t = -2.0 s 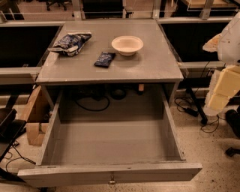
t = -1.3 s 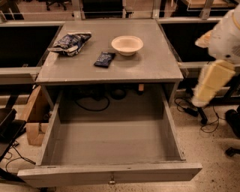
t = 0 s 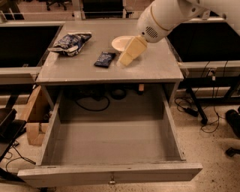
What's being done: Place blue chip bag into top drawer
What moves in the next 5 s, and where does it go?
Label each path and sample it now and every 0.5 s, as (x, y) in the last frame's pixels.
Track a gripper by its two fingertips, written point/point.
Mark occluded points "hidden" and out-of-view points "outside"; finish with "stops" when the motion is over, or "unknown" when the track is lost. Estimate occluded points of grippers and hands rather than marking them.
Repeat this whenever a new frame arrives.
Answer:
robot gripper with yellow fingers: (120, 65)/(140, 26) (117, 63)/(137, 25) (102, 51)/(122, 18) (88, 41)/(106, 12) (79, 41)/(97, 14) (70, 42)/(87, 16) (60, 48)/(75, 22) (56, 55)/(68, 31) (59, 53)/(66, 38) (60, 50)/(65, 40) (61, 48)/(64, 42)

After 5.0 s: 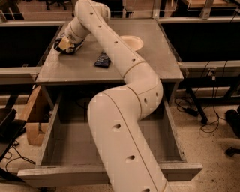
blue chip bag: (69, 43) (77, 38) (80, 35) (84, 53) (87, 71) (91, 101) (96, 130) (96, 132) (95, 134) (91, 140) (88, 148)
robot gripper with yellow fingers: (61, 48)/(64, 42) (68, 37)/(71, 34) (72, 32)/(75, 27) (77, 47)/(81, 42) (83, 63)/(86, 57) (88, 94)/(91, 89) (94, 125)/(97, 121) (94, 126)/(97, 122) (92, 129)/(98, 120) (89, 135)/(103, 115) (87, 138)/(109, 109)

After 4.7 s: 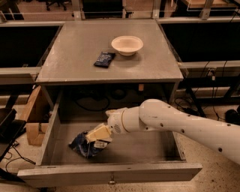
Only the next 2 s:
blue chip bag: (90, 144) (88, 149) stops
robot gripper with yellow fingers: (87, 139)/(106, 112) (88, 137)/(110, 107) (91, 135)/(113, 101) (96, 135)/(117, 94) (103, 142)/(124, 85)

